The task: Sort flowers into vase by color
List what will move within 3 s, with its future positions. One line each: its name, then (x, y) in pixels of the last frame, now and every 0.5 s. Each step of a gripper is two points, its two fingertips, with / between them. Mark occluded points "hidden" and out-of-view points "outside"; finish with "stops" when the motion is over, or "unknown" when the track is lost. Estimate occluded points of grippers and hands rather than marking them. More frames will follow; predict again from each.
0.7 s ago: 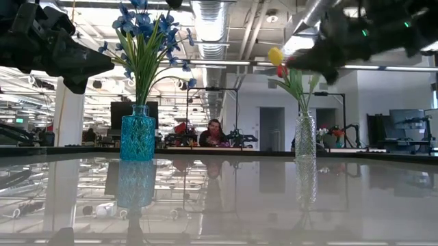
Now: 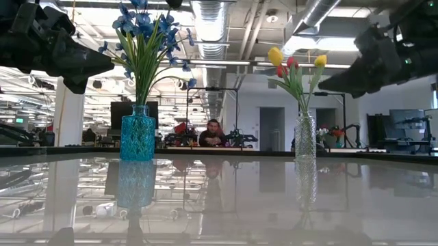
robot's right gripper: (317, 84)/(317, 84) (325, 93)/(325, 93) (325, 97)/(325, 98) stops

